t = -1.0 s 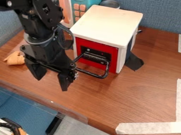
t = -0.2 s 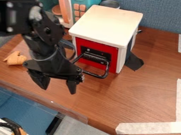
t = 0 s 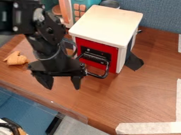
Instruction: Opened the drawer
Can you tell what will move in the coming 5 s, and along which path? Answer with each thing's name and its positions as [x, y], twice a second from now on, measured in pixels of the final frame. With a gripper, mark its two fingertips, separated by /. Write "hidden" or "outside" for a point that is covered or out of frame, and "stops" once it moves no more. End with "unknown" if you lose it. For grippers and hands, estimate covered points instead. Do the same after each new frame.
red-fronted drawer with black handle: [103, 45] [103, 45] [103, 45] [103, 45] [103, 45] [103, 45] [101, 49] [96, 56] [92, 63] [90, 67] [89, 68]
black robot gripper: [50, 89]/[77, 89] [63, 83]/[88, 73] [71, 76]/[91, 61] [73, 78]/[90, 64] [76, 82]/[90, 69] [80, 83]/[89, 74] [78, 87]/[84, 80] [72, 95]/[77, 90] [65, 104]/[70, 98] [61, 110]/[67, 103] [54, 112]/[68, 99]

